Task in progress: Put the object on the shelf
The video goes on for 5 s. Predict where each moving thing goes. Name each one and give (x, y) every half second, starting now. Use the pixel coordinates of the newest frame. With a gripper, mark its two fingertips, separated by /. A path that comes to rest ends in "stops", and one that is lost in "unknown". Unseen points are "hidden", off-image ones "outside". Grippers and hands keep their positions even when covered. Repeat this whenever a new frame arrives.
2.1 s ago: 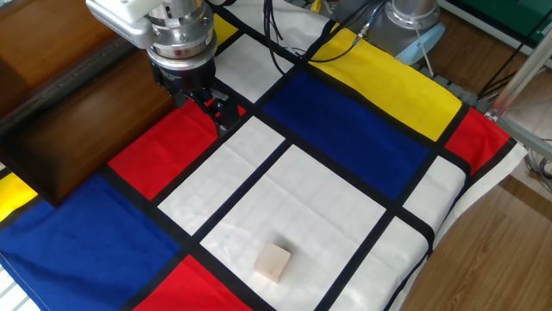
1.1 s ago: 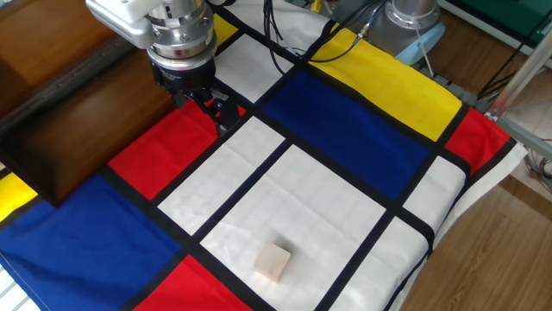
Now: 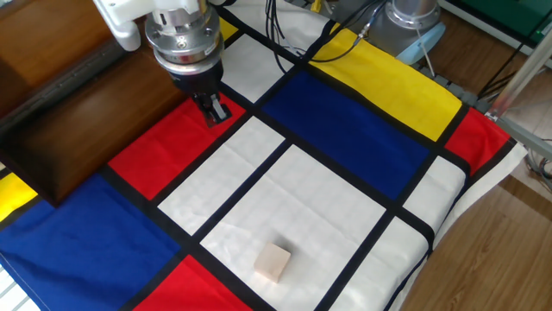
gripper: (214, 119)/(214, 119) (223, 144)/(216, 135) (235, 173)/(224, 162) (244, 192)/(231, 181) (250, 200)/(237, 190) (251, 202)/(239, 191) (251, 202)/(240, 193) (244, 199)/(243, 199) (253, 204)/(251, 203) (255, 212)/(252, 210) (251, 221)/(243, 214)

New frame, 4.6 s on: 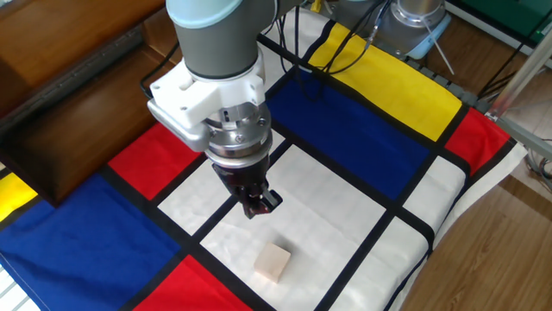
gripper: (255, 213)/(252, 210) (251, 221)/(243, 215) (255, 260)/(240, 247) (259, 290)/(237, 273) (264, 294)/(238, 276) (265, 283)/(237, 266) (266, 275)/(235, 258) (267, 274)/(236, 256) (273, 275)/(244, 254) stops

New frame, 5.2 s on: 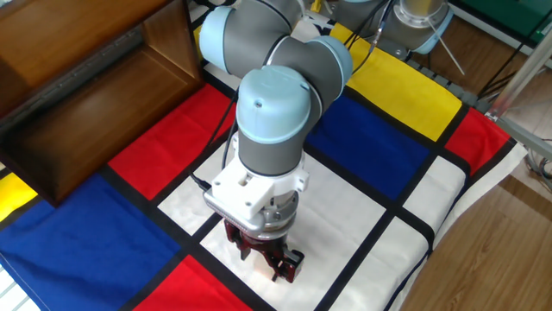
light wooden cube: (273, 262) (273, 262) (270, 261) (269, 260) (268, 260) (266, 260) (265, 259) (263, 258) (254, 245) (244, 229) (237, 216)
gripper: (275, 275)/(247, 254) (278, 275)/(249, 254) (282, 273)/(253, 253) (281, 272)/(252, 251) (276, 271)/(249, 250) (275, 272)/(249, 252) (273, 273)/(250, 254) (261, 266)/(260, 265) (254, 263)/(253, 263) (244, 249)/(244, 249) (234, 219)/(234, 219)

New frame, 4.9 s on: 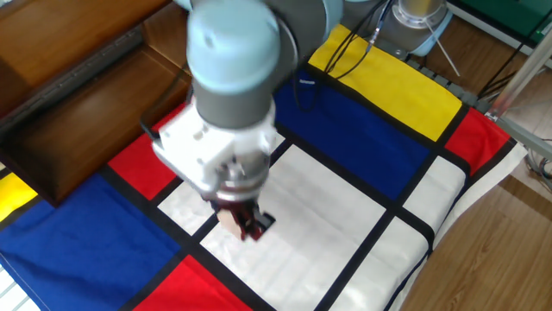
light wooden cube: (237, 219) (235, 204) (228, 202) (225, 200) (217, 171) (191, 125) (181, 108) (173, 100) (159, 101) (147, 89) (122, 60)
gripper: (235, 227)/(235, 227) (235, 206)/(234, 206) (230, 207)/(229, 207) (223, 209)/(223, 208) (220, 183)/(220, 183) (194, 135)/(194, 135) (181, 108)/(181, 107) (170, 106)/(169, 105) (154, 105)/(154, 104) (149, 100)/(148, 100) (121, 67)/(121, 67)

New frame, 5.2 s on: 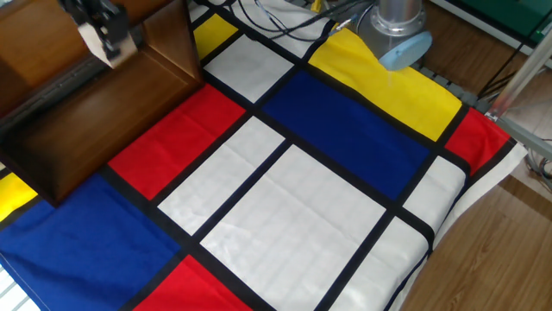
light wooden cube: (108, 42) (98, 33) (86, 21) (72, 11) (72, 7) (66, 2) (62, 5) (61, 14) (64, 18) (66, 17) (67, 15)
gripper: (105, 47)/(105, 47) (83, 23)/(83, 23) (78, 21)/(78, 21) (66, 17)/(66, 17) (68, 10)/(67, 10) (60, 5)/(59, 4) (57, 11)/(56, 11) (58, 23)/(56, 22) (67, 29)/(57, 23) (73, 28)/(55, 18) (78, 24)/(53, 13)

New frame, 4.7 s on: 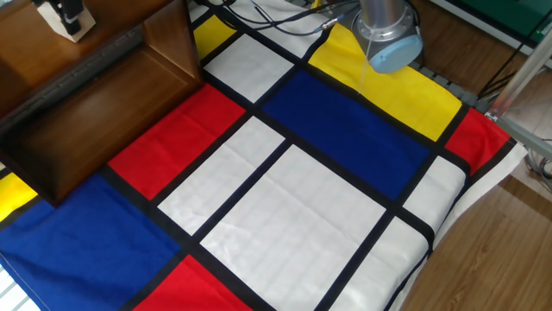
gripper: (73, 27)/(55, 18) (78, 24)/(52, 12) (82, 21)/(53, 9) (85, 19)/(53, 7) (84, 17)/(52, 6) (78, 2)/outside outside outside outside outside outside

